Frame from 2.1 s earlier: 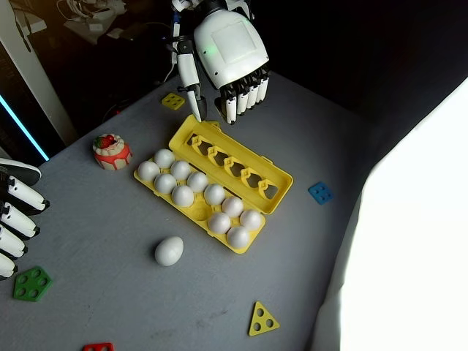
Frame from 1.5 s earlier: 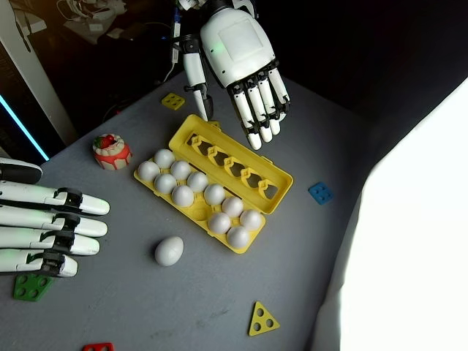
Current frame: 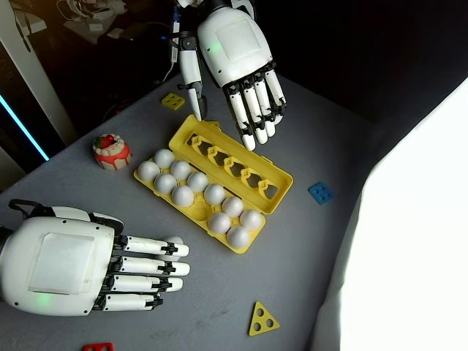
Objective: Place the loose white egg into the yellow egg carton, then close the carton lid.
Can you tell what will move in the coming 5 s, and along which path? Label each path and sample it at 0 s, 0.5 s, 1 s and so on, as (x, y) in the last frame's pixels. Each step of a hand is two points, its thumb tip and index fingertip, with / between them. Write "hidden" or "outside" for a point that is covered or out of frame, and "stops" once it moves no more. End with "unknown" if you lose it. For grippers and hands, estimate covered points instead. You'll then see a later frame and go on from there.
white egg: (169, 251) (169, 251) (169, 251) (169, 251) (169, 251) (169, 251) (169, 251) (167, 250) (167, 245) (174, 235) (186, 218)
left robot hand: (123, 227)/(188, 251) (136, 233)/(195, 258) (146, 234)/(201, 260) (151, 235)/(204, 261) (153, 236)/(204, 261) (155, 236)/(205, 259) (156, 236)/(203, 258) (155, 237)/(197, 257) (157, 234)/(194, 254) (165, 225)/(200, 248) (176, 209)/(211, 229)
right robot hand: (200, 120)/(251, 150) (203, 121)/(254, 150) (205, 121)/(254, 150) (206, 121)/(255, 149) (207, 121)/(257, 149) (209, 121)/(259, 148) stops

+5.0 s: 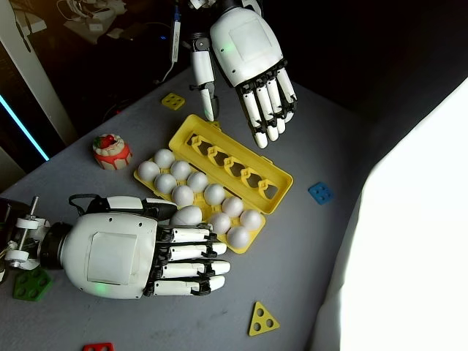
white egg: (186, 218) (192, 191) (195, 197) (198, 198) (200, 204) (200, 209) stops
left robot hand: (176, 209)/(211, 229) (182, 184)/(213, 200) (186, 188)/(216, 206) (189, 189)/(218, 207) (193, 185)/(228, 210) (196, 176)/(243, 215) (190, 182)/(249, 235) (158, 214)/(217, 257) (117, 214)/(175, 239) (108, 212)/(165, 243) (106, 213)/(163, 247)
right robot hand: (213, 121)/(263, 148) (221, 120)/(269, 146) (222, 121)/(271, 146) (222, 121)/(271, 146) (222, 121)/(271, 145) (222, 121)/(271, 145) (222, 121)/(268, 146) (227, 122)/(268, 147) (241, 125)/(271, 145) (248, 127)/(265, 143) (248, 132)/(263, 147)

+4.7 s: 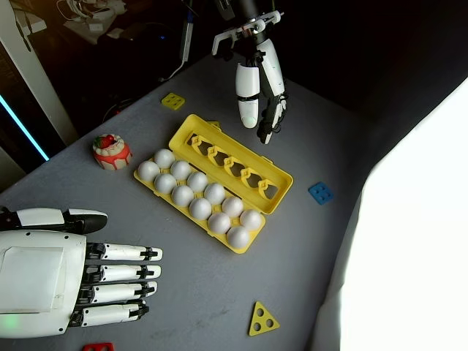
yellow egg carton: (214, 184) (214, 184) (214, 184) (214, 184) (214, 184) (212, 186) (208, 186) (200, 197) stops
left robot hand: (107, 219)/(162, 254) (106, 210)/(164, 242) (106, 205)/(166, 236) (105, 204)/(165, 235) (103, 200)/(164, 230) (103, 200)/(164, 230) (103, 202)/(165, 233) (101, 200)/(169, 238) stops
right robot hand: (249, 127)/(264, 143) (248, 135)/(262, 150) (246, 142)/(259, 154) (243, 147)/(257, 156) (237, 150)/(252, 156) (238, 149)/(254, 159) (217, 145)/(244, 165) (171, 154)/(203, 177) (152, 160)/(182, 181) (147, 161)/(180, 185) (160, 153)/(196, 181)

